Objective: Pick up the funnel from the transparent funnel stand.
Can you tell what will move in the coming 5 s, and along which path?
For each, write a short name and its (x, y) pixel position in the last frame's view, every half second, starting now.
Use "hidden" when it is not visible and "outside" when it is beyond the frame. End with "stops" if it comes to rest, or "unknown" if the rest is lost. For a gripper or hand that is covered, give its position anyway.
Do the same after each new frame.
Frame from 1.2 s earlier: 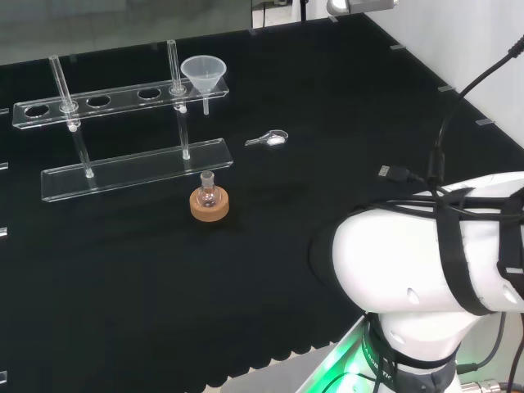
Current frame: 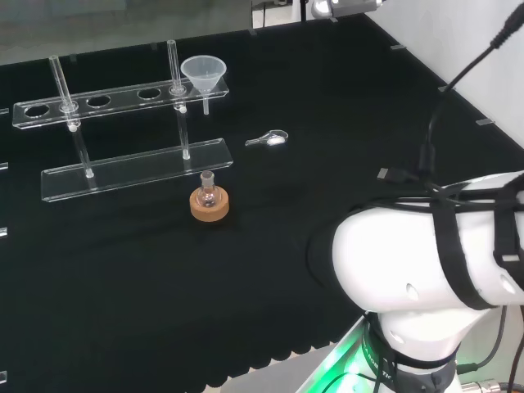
robot's hand: outside outside outside (226, 12) (207, 35) (197, 54) (193, 62) (195, 64) (189, 70) (197, 74) (205, 76)

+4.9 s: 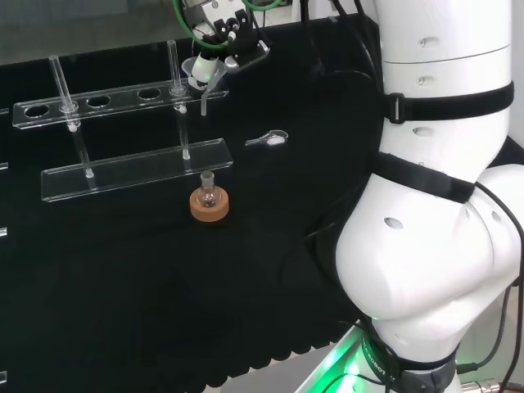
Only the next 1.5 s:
translucent plastic funnel: (205, 79) (204, 72) (205, 44) (205, 37)
robot's hand: (204, 75) (199, 71) (201, 46) (201, 34)

